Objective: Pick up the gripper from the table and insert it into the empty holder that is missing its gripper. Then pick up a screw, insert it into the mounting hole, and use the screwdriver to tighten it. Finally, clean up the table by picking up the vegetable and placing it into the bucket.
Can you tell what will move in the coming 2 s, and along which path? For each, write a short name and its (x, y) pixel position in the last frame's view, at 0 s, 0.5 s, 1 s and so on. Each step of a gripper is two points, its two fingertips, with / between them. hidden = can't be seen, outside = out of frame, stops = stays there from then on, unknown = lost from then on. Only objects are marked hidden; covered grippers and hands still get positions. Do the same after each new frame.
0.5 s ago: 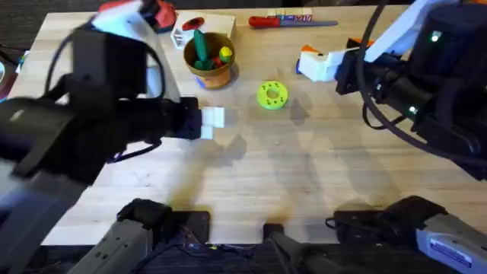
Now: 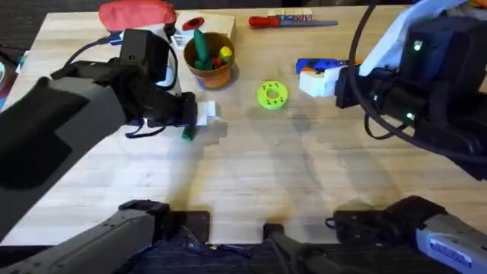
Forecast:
small green toy vegetable: (191, 126) (191, 126) (180, 104) (186, 37) (208, 50)
left gripper: (213, 121)/(213, 108) (202, 126)/(190, 116) (188, 104)/(176, 98) (195, 34)/(181, 31) (221, 47)/(203, 44)

